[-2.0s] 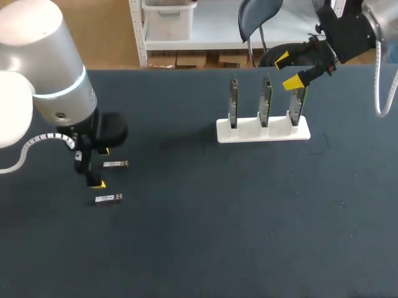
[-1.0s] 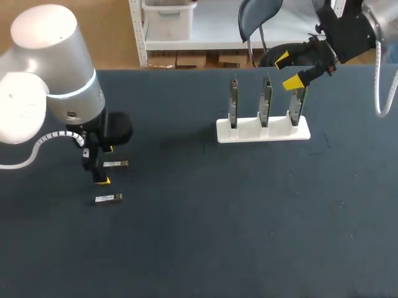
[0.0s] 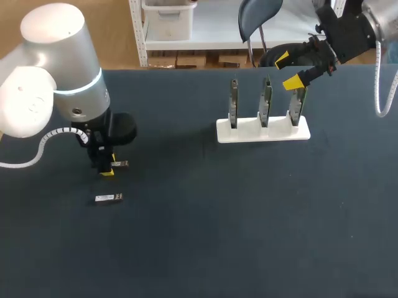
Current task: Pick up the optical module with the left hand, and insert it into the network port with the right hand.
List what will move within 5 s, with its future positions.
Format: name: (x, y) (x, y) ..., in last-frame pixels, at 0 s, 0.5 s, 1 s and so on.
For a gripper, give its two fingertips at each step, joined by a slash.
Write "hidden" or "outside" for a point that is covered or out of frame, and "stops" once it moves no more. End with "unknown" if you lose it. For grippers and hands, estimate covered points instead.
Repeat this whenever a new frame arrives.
silver optical module with white label: (116, 165) (128, 140) (146, 102) (172, 62) (217, 27) (251, 28) (265, 41) (274, 52) (277, 56) (275, 58) (274, 59)
robot's left gripper: (111, 163)/(110, 174) (115, 164)/(115, 168) (132, 121)/(133, 125) (171, 62)/(173, 66) (217, 29)/(218, 32) (252, 32)/(253, 35) (267, 48)/(267, 51) (276, 60)/(277, 63) (278, 61)/(278, 64) (274, 64)/(275, 67) (273, 66)/(274, 69)

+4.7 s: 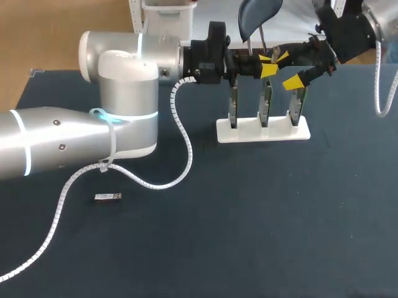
robot's right gripper: (284, 85)/(277, 66) (284, 85)/(277, 66) (284, 85)/(277, 66) (284, 85)/(277, 66) (284, 85)/(277, 66) (284, 85)/(277, 66) (284, 85)/(277, 66) (284, 76)/(278, 57) (282, 64)/(275, 42) (280, 67)/(272, 46) (277, 66)/(270, 47)

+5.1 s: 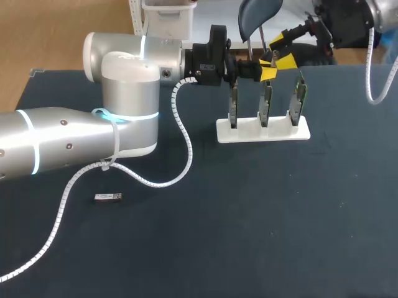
silver optical module with white label: (274, 63) (274, 63) (274, 64) (274, 65) (274, 65) (274, 65) (274, 66) (274, 66) (274, 66) (276, 68) (273, 71)
robot's left gripper: (274, 69)/(275, 72) (274, 69)/(275, 72) (270, 65)/(275, 79) (261, 60)/(268, 82) (257, 65)/(264, 88) (257, 70)/(262, 93) (258, 73)/(262, 97) (257, 76)/(261, 99) stops
robot's right gripper: (277, 65)/(270, 48) (273, 59)/(272, 56) (274, 59)/(272, 56) (274, 60)/(272, 57) (275, 61)/(274, 57) (275, 61)/(273, 58) (274, 62)/(273, 59) (274, 62)/(273, 59) (275, 61)/(273, 58) (275, 62)/(273, 59) (274, 68)/(273, 64)

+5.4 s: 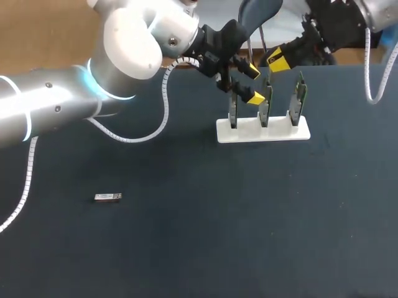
silver optical module with white label: (270, 72) (268, 71) (266, 71) (269, 70) (269, 73) (269, 74) (269, 76) (269, 77) stops
robot's right gripper: (271, 67)/(269, 63) (267, 67)/(266, 63) (266, 65)/(264, 62) (269, 66)/(267, 63) (269, 69)/(268, 65) (269, 70)/(268, 67) (269, 74)/(267, 65) (272, 71)/(266, 50) (271, 62)/(267, 44) (267, 58)/(267, 57) (267, 62)/(267, 62)

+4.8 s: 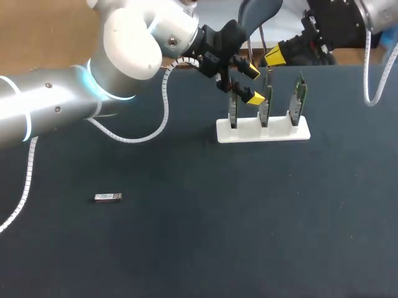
silver optical module with white label: (269, 78) (268, 83) (268, 86) (268, 88) stops
robot's right gripper: (267, 60)/(267, 60) (268, 68)/(268, 67) (267, 75)/(267, 75) (267, 77)/(267, 77) (267, 72)/(267, 72) (286, 65)/(286, 65) (309, 66)/(309, 66) (315, 74)/(315, 73) (316, 74)/(316, 74) (316, 76)/(316, 76) (318, 79)/(315, 72)

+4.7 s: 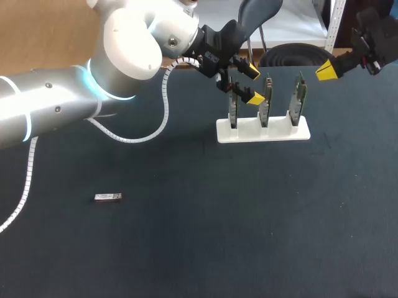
robot's left gripper: (257, 77)/(261, 100) (257, 77)/(261, 100) (260, 67)/(263, 91) (230, 28)/(232, 59) (146, 64)/(146, 98) (98, 125)/(95, 161) (94, 161)/(90, 195) (102, 181)/(98, 213) (105, 184)/(100, 216) (102, 189)/(97, 220) (102, 190)/(97, 221)
robot's right gripper: (318, 75)/(318, 75) (319, 82)/(314, 69) (321, 86)/(312, 65) stops

